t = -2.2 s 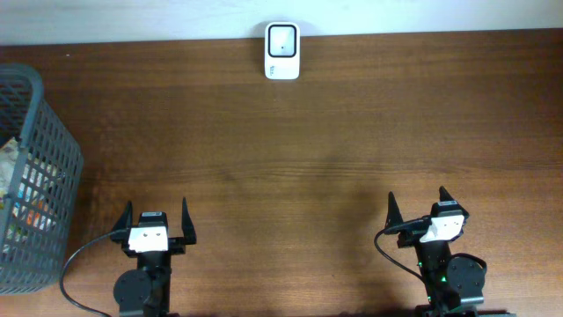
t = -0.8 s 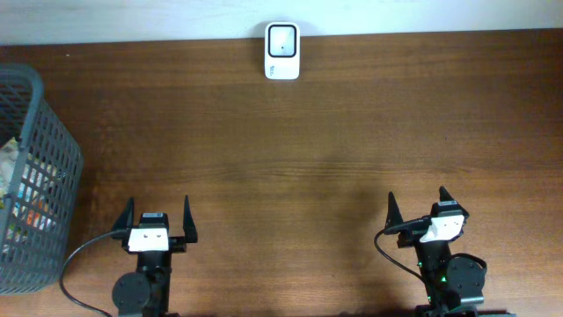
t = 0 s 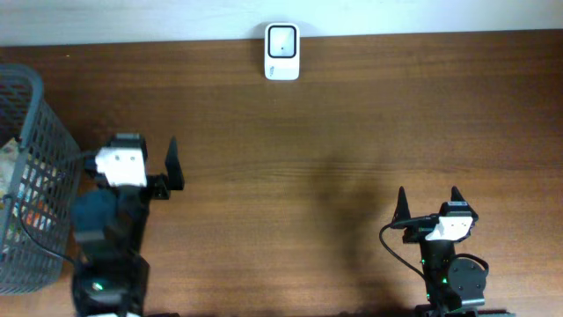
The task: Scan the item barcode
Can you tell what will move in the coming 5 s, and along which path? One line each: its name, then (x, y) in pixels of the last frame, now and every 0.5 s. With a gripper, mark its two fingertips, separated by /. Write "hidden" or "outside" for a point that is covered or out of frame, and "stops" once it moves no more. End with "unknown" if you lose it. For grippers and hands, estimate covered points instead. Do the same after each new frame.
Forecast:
large yellow snack bag: (16, 174) (16, 174) (16, 174) (19, 176) hidden hidden (18, 183) (19, 185) (70, 147) (238, 138) (305, 173)
small orange pack: (34, 217) (34, 217) (34, 217) hidden (34, 217) (34, 221) (34, 224) (34, 226) (34, 227) (33, 232) hidden
left gripper: (107, 139)/(173, 136) (35, 84)/(86, 76) outside outside outside outside outside outside outside (238, 122)/(236, 143) (149, 59)/(155, 85)

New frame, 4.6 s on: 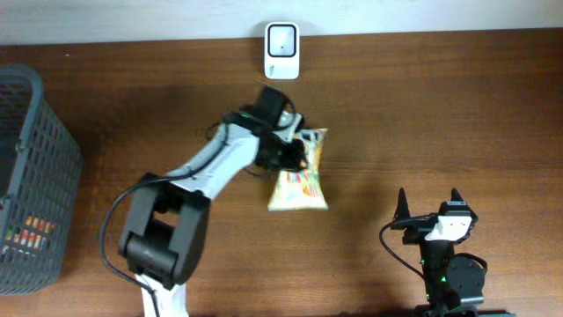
left gripper: (304, 148)/(303, 166) (107, 35)/(114, 63) outside outside outside outside (271, 155)/(250, 162) outside outside outside outside

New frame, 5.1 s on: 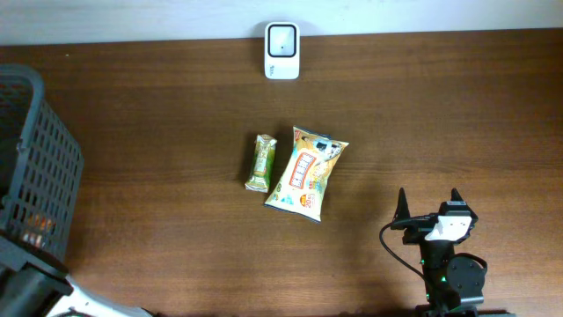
long green packet: (261, 163) (261, 163) (261, 163) (261, 163) (261, 163) (261, 163) (261, 163) (261, 163) (261, 163) (270, 169) (272, 170)
small orange pack: (37, 229) (46, 238) (44, 236) hidden (232, 160) (232, 160) (232, 160) (232, 160) (232, 160) (220, 163) (217, 164)
small teal pack: hidden hidden hidden hidden hidden hidden hidden hidden (231, 134) (240, 153) (242, 158)
left gripper: outside outside outside outside (211, 55)/(216, 85) outside outside outside (244, 129)/(223, 136) (259, 82)/(256, 106) (149, 47)/(154, 84)

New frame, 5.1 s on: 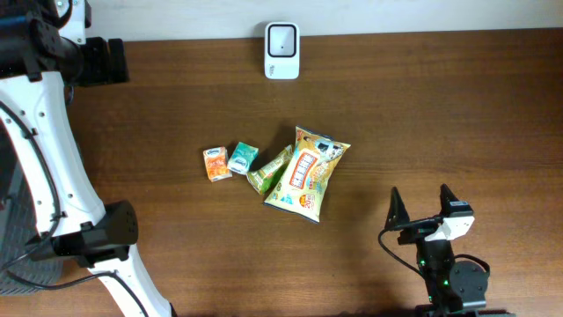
large yellow snack bag: (307, 173) (299, 175) (290, 176) (359, 185) (353, 200) (351, 199) (356, 195) (374, 203) (368, 187) (361, 168) (355, 133)
long green packet: (272, 170) (264, 170) (257, 171) stops
right gripper: (394, 186)/(443, 184) (351, 175)/(380, 170) (309, 165)/(316, 156) (353, 168)/(362, 164) (343, 176)/(355, 174) (339, 187)/(354, 185) (315, 173)/(354, 166) (391, 165)/(419, 168) (381, 164)/(401, 167) (372, 157)/(385, 160) (369, 127)/(377, 131)

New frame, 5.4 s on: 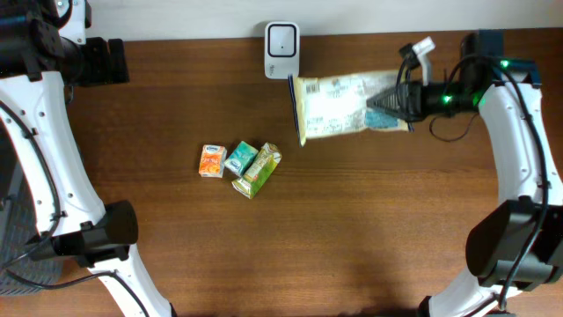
large yellow snack bag: (350, 106) (327, 61) (304, 16) (297, 13) (411, 77) (445, 115) (449, 142) (451, 153) stops
right gripper: (367, 103)/(370, 107) (334, 61)/(340, 63) (301, 19)/(310, 18) (295, 18)/(304, 16) (422, 77)/(426, 83) (393, 106)/(398, 105) (308, 124)/(315, 112) (262, 160)/(266, 140) (254, 177)/(253, 155) (255, 174)/(250, 153) (250, 182)/(257, 164)

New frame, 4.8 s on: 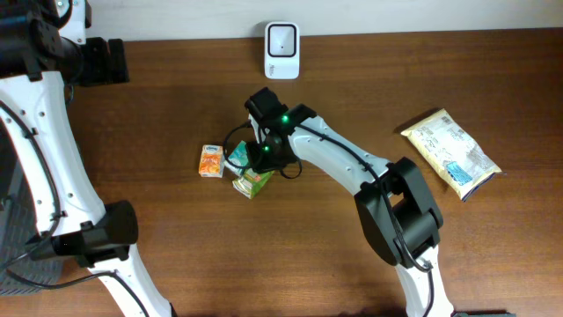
long green packet: (259, 172) (268, 173) (291, 156) (305, 147) (307, 149) (308, 150) (314, 151) (336, 151) (332, 147) (328, 146) (323, 144)
right gripper: (256, 172)/(248, 151) (241, 196)/(271, 182) (260, 152)/(269, 133) (274, 128)/(270, 107) (280, 135)/(277, 113) (287, 141)/(284, 120) (277, 132)/(283, 114) (326, 141)/(354, 139) (347, 154)/(354, 138) (338, 156)/(346, 139) (329, 158)/(338, 141)

